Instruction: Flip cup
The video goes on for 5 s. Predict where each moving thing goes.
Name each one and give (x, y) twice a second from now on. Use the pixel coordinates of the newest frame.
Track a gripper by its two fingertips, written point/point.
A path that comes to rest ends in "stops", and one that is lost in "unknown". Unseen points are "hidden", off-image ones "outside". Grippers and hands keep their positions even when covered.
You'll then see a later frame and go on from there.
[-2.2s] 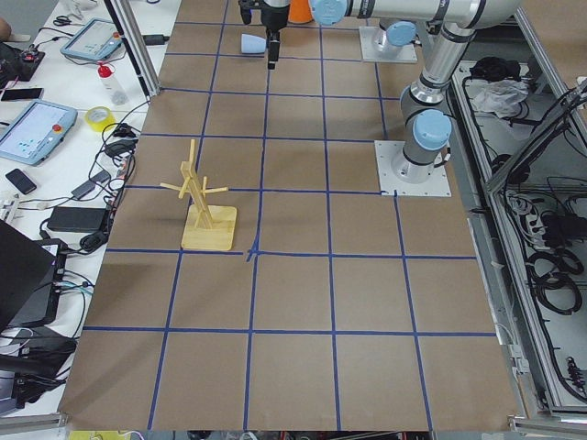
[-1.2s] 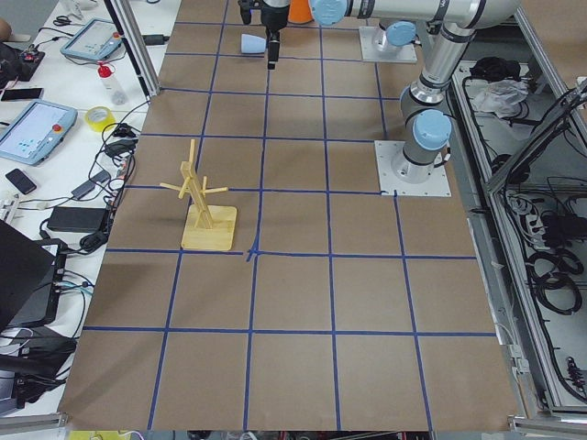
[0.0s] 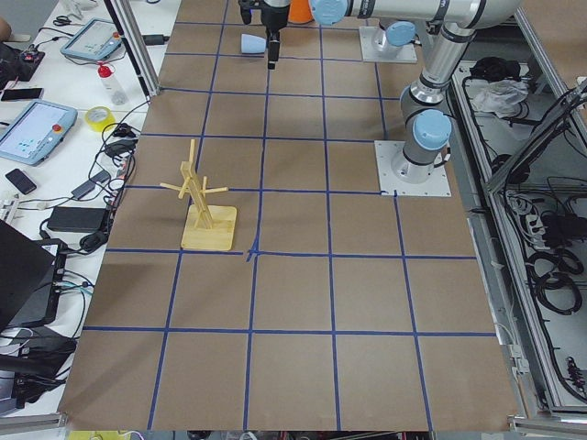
robot's right gripper: outside (264, 5)/outside (259, 13)/(261, 2) (254, 28)/(256, 17) (251, 41)/(254, 30) (246, 46)/(250, 35) (246, 51)/(249, 41) (247, 54)/(250, 43) (248, 55)/(250, 46) (249, 54)/(250, 50) (248, 49)/(248, 46)

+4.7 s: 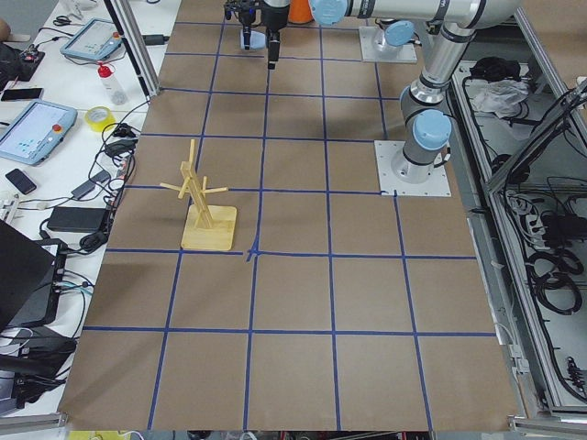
light blue cup: (252, 39) (251, 39) (254, 50) (256, 62) (259, 72) (262, 82) (265, 89) (267, 93) (266, 95) stops
robot's right gripper: (249, 50)/(249, 47) (248, 49)/(247, 46) (249, 57)/(248, 54) (259, 73)/(256, 70) (262, 80)/(258, 78) (263, 91)/(258, 90) (268, 101)/(263, 100) (270, 104)/(265, 104) (269, 106)/(264, 106) (273, 108)/(262, 107) (278, 105)/(258, 103)

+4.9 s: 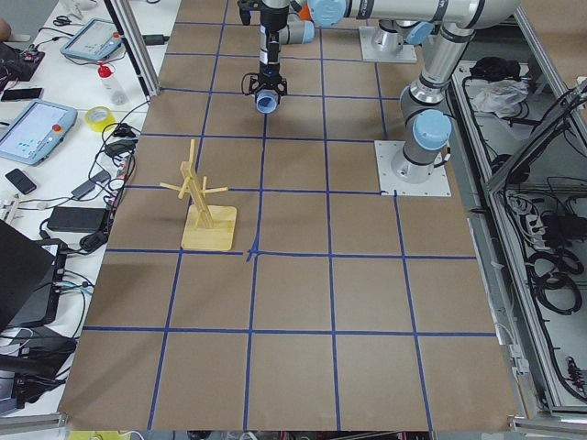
light blue cup: (266, 99) (266, 99) (266, 99) (266, 99) (266, 99) (266, 99) (266, 99) (266, 98) (254, 91) (233, 85) (222, 114)
robot's left gripper: (270, 70)/(269, 50) (269, 70)/(268, 51) (267, 81)/(265, 60) (264, 105)/(262, 84) (264, 108)/(262, 86) (268, 106)/(266, 85) (269, 103)/(266, 84) (265, 88)/(264, 82) (256, 77)/(256, 76) (230, 80)/(229, 79) (224, 108)/(225, 107)
robot's right gripper: (278, 105)/(258, 104) (279, 94)/(259, 92) (280, 58)/(259, 57) (293, 12)/(274, 11) outside outside outside outside outside stops

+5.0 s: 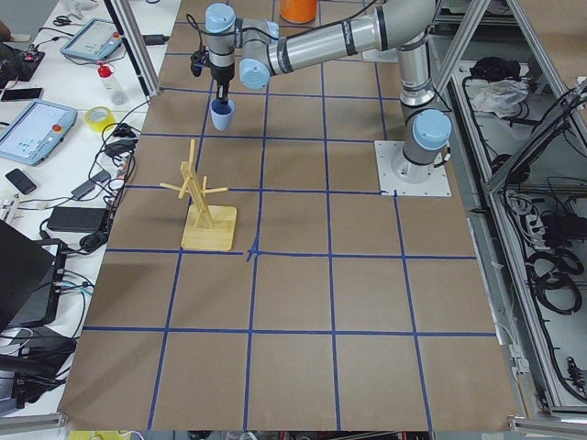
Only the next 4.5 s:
light blue cup: (222, 114) (221, 131) (219, 148) stops
robot's left gripper: (224, 108)/(225, 107) (220, 129)/(220, 128) (222, 140)/(223, 140) (224, 143)/(224, 142) (223, 143)/(225, 139) (221, 127)/(228, 111) (237, 87)/(245, 72) (251, 78)/(260, 63) (265, 79)/(271, 62) (267, 76)/(270, 58)

